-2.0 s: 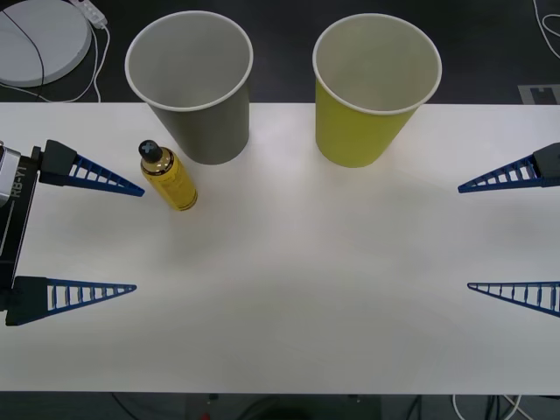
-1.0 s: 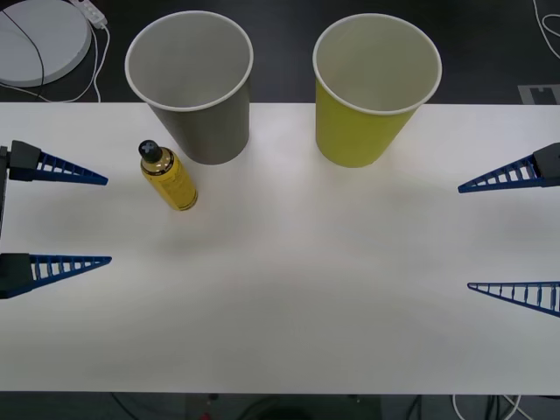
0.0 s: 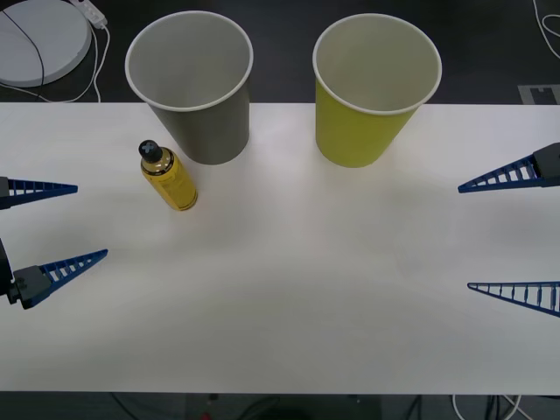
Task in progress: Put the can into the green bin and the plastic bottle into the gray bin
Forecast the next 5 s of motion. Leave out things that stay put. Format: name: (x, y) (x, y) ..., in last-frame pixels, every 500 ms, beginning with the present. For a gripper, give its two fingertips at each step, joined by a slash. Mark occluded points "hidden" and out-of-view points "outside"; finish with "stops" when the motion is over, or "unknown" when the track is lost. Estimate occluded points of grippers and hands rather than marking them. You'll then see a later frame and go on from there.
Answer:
robot's left gripper: (105, 252)/(79, 192) (110, 247)/(76, 195) (130, 238)/(90, 193) (143, 230)/(100, 192) (159, 223)/(116, 188) (171, 201)/(127, 167) (187, 190)/(142, 159) (194, 183)/(150, 153) (203, 176)/(159, 146) (202, 172)/(166, 147) (190, 165)/(178, 156)

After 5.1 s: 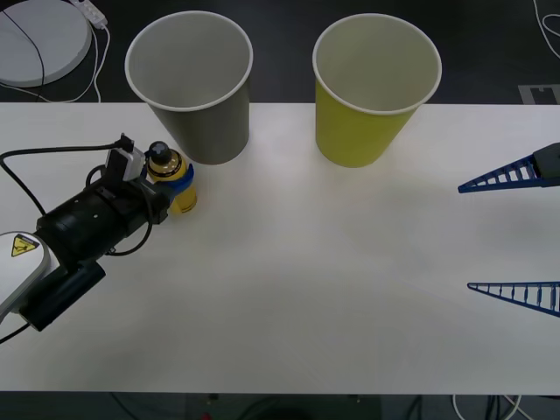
yellow plastic bottle with black cap: (173, 179) (177, 183) (160, 189) (143, 195) (120, 192) (92, 181) (52, 162) (25, 142) (19, 119) (28, 94) (43, 66)
robot's left gripper: (191, 166)/(179, 157) (195, 170)/(183, 161) (192, 180)/(181, 170) (169, 182)/(158, 171) (141, 175)/(131, 163) (119, 167)/(109, 154) (78, 150)/(68, 136) (62, 133)/(53, 118) (53, 113)/(44, 98) (72, 93)/(64, 78) (77, 61)/(70, 46)

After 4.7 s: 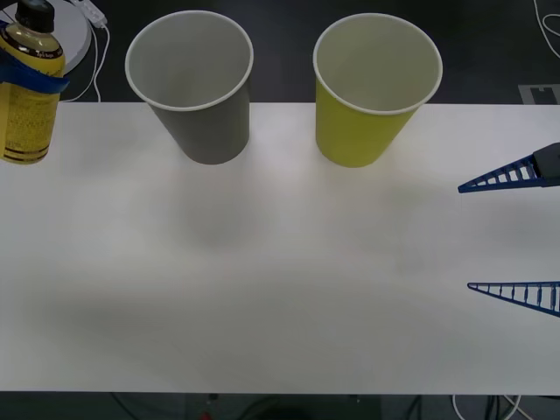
yellow plastic bottle with black cap: (31, 86) (50, 57) (69, 28) (103, 20) (137, 11) (167, 4) (182, 5) (201, 55) (207, 87) stops
robot's left gripper: (69, 80)/(61, 66) (81, 51)/(74, 36) (109, 20)/(101, 5) (149, 0)/outside outside outside outside (231, 20)/outside (226, 24)/outside (227, 48)/outside (220, 64)/(195, 18)

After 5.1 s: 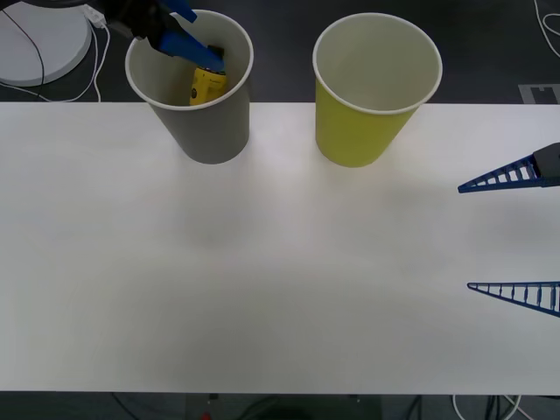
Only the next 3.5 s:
robot's left gripper: (219, 68)/(195, 22) (186, 100)/(177, 49) (193, 132)/(185, 75) (207, 175)/(195, 109) (196, 228)/(191, 148) (174, 260)/(173, 175) (158, 275)/(160, 186) (151, 282)/(154, 192)

